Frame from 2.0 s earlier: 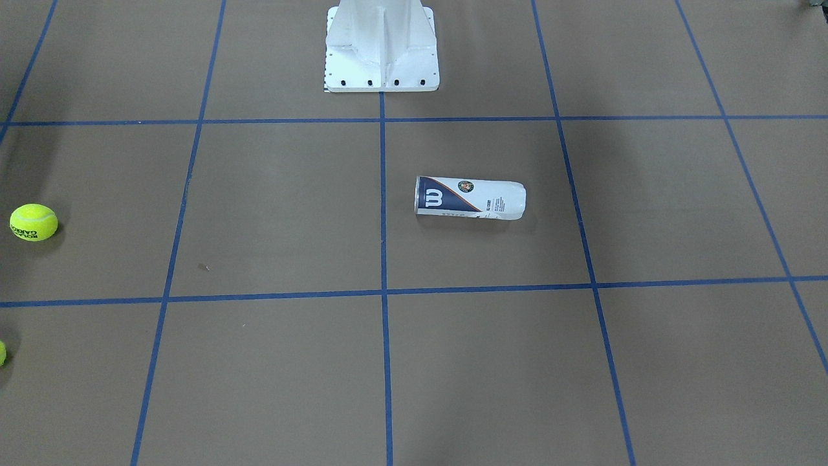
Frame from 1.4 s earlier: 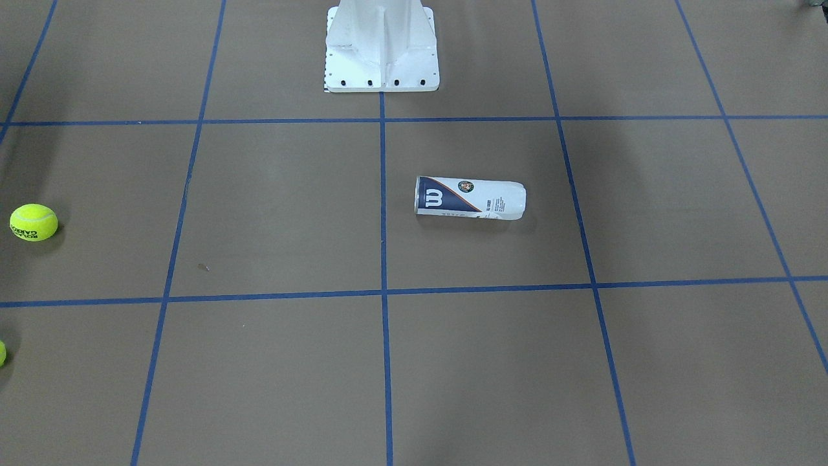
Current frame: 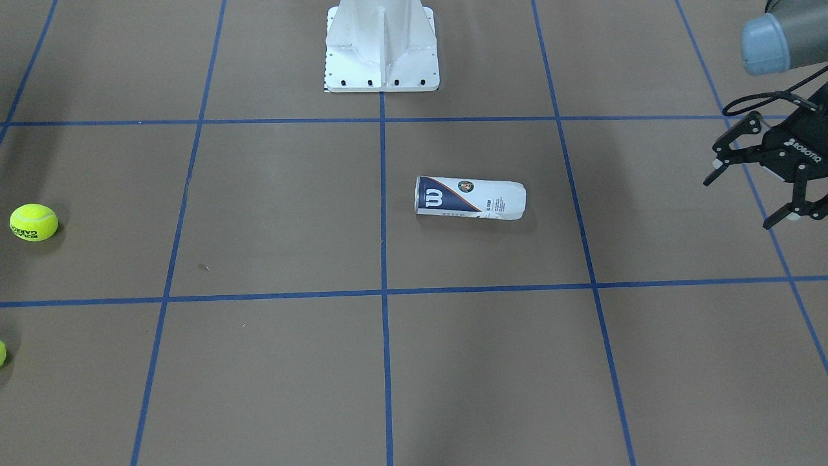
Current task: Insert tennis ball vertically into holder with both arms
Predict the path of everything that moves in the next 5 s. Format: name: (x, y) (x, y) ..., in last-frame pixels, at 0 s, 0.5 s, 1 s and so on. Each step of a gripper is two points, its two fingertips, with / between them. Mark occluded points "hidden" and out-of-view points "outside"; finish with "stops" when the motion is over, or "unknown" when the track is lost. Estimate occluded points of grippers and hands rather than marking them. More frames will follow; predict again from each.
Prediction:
robot's left gripper: (770, 223)/(714, 185) (663, 220)/(620, 174) (540, 196)/(521, 148) (465, 191)/(456, 151) (419, 172)/(412, 140) (429, 176)/(423, 142) (438, 182)/(439, 149) (425, 192)/(427, 158) (419, 208)/(418, 173) (425, 218)/(423, 183) (421, 221)/(419, 187)

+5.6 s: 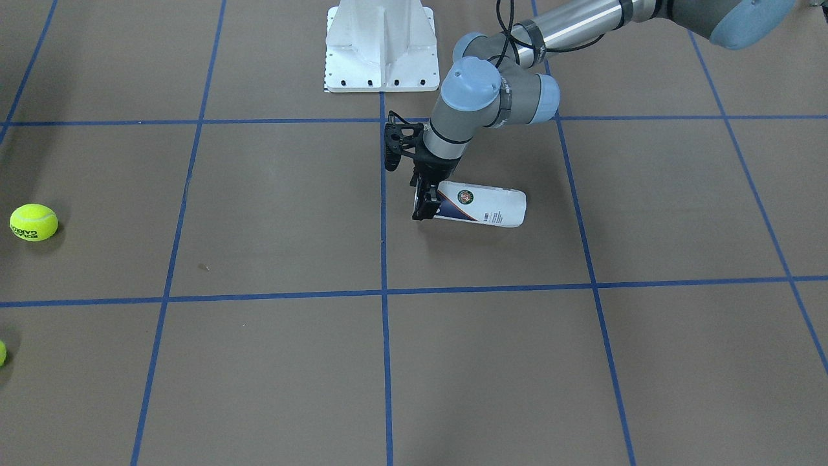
white and navy tennis ball can: (471, 203) (461, 193) (420, 168) (375, 141) (368, 155) (365, 172) (364, 180) (364, 174) (365, 169) (363, 165) (362, 162)
robot's left gripper: (418, 218)/(416, 188) (403, 202)/(402, 173) (365, 164)/(361, 134) (332, 135)/(325, 100) (313, 154)/(305, 117) (337, 176)/(324, 136) (357, 190)/(343, 151) (357, 189)/(343, 150) (350, 169)/(339, 129) (348, 161)/(338, 121) (348, 161)/(337, 120)
robot's right gripper: outside outside outside outside outside outside outside outside outside (15, 204)/outside (50, 220)/(1, 223)

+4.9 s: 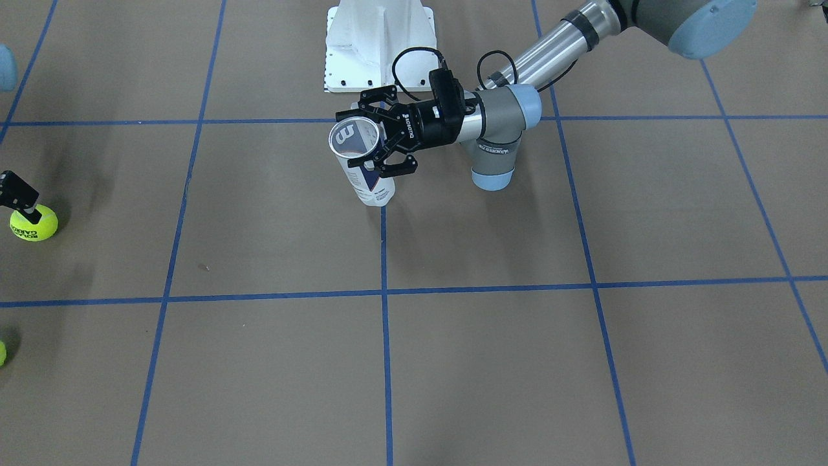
yellow tennis ball with black lettering: (34, 223) (35, 223) (37, 224) (43, 223) (68, 216) (155, 185) (242, 154) (312, 130) (338, 121) (346, 115) (345, 113)
robot's right gripper: (46, 220)/outside (63, 216)/(14, 219) (67, 216)/(20, 218) (72, 217)/(37, 220) (104, 211)/(70, 220) (186, 200)/(155, 211) (274, 144)/(240, 153) (340, 120)/(304, 127) (365, 112)/(330, 118) (367, 104)/(332, 110) (369, 106)/(326, 111)

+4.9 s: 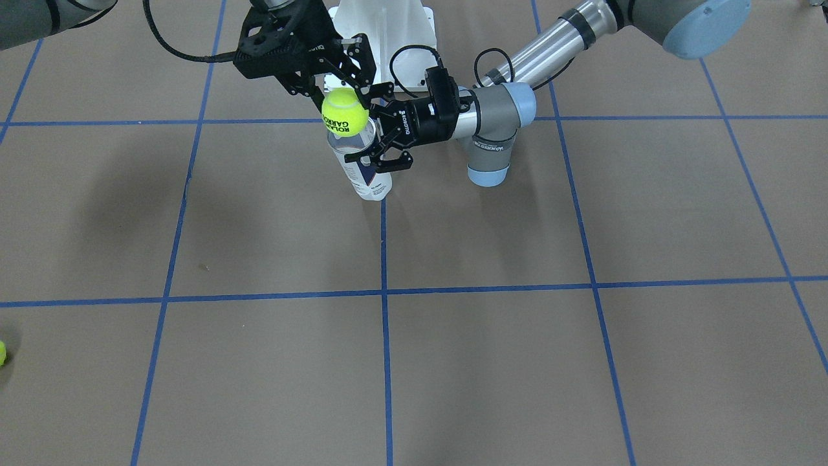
white and navy tennis ball can: (360, 157) (360, 157) (360, 157) (360, 156) (362, 156) (366, 154) (372, 151) stops
yellow tennis ball with black lettering: (344, 111) (346, 119) (348, 126) (350, 129) (352, 128) (361, 145) (375, 172) stops
robot's left gripper: (344, 156)/(335, 116) (344, 156)/(335, 116) (343, 155)/(334, 115) (345, 155)/(335, 115) (346, 154)/(337, 114) (350, 156)/(340, 113) (362, 161)/(351, 113) (367, 155)/(356, 107) (374, 146)/(363, 97) (390, 139)/(379, 90) (423, 163)/(411, 114)
robot's right gripper: (367, 106)/(328, 111) (373, 102)/(322, 109) (374, 95)/(323, 104) (373, 94)/(322, 103) (373, 93)/(321, 102) (370, 95)/(319, 104) (365, 99)/(314, 107) (364, 100)/(313, 108) (359, 104)/(308, 111) (331, 124)/(279, 128) (279, 150)/(223, 151)

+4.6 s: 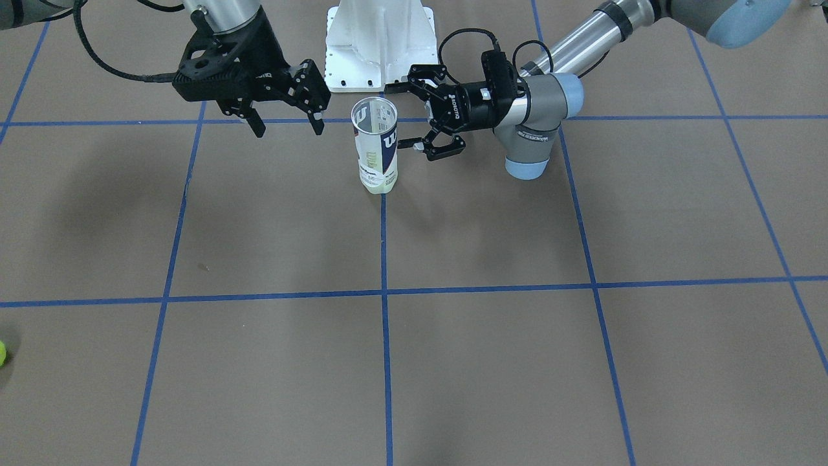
robot's left gripper: (395, 141)/(384, 92) (432, 171)/(419, 122) (447, 187)/(438, 143) (432, 182)/(427, 142) (418, 178)/(412, 138) stops
robot's right gripper: (319, 131)/(267, 134) (264, 155)/(207, 157) (196, 177)/(135, 181) (127, 198)/(62, 205) (66, 246)/(2, 251) (13, 289)/outside outside outside outside outside (10, 348)/outside

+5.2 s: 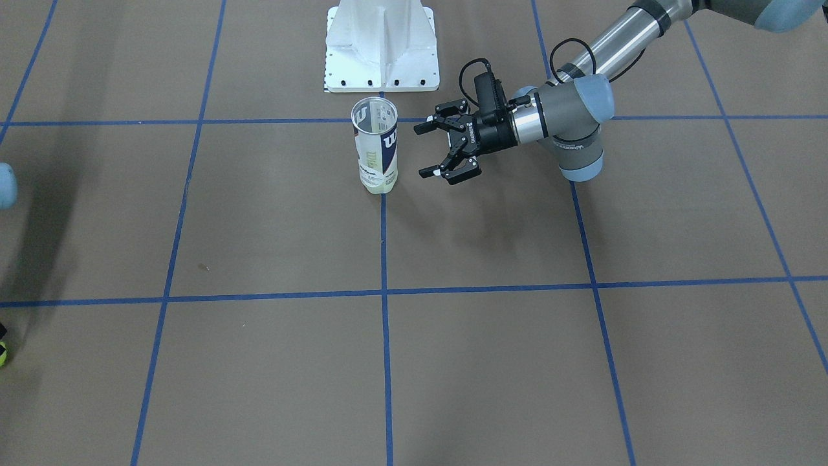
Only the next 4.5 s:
yellow Wilson tennis ball: (0, 353) (1, 350) (27, 301) (55, 246) (109, 190) (207, 134) (298, 83) (342, 75) (354, 83) (366, 90)
robot's left gripper: (420, 173)/(416, 134) (422, 173)/(418, 134) (422, 172)/(418, 134) (412, 165)/(409, 127) (398, 162)/(396, 124) (394, 161)/(392, 124) (392, 161)/(390, 123) (387, 161)/(384, 123) stops
robot's right gripper: (10, 350)/outside (14, 347)/outside (24, 316)/outside (50, 253)/(12, 250) (138, 189)/(104, 188) (246, 114)/(213, 116) (316, 80)/(282, 84) (360, 74)/(325, 76) (375, 80)/(340, 81) (384, 91)/(350, 90)

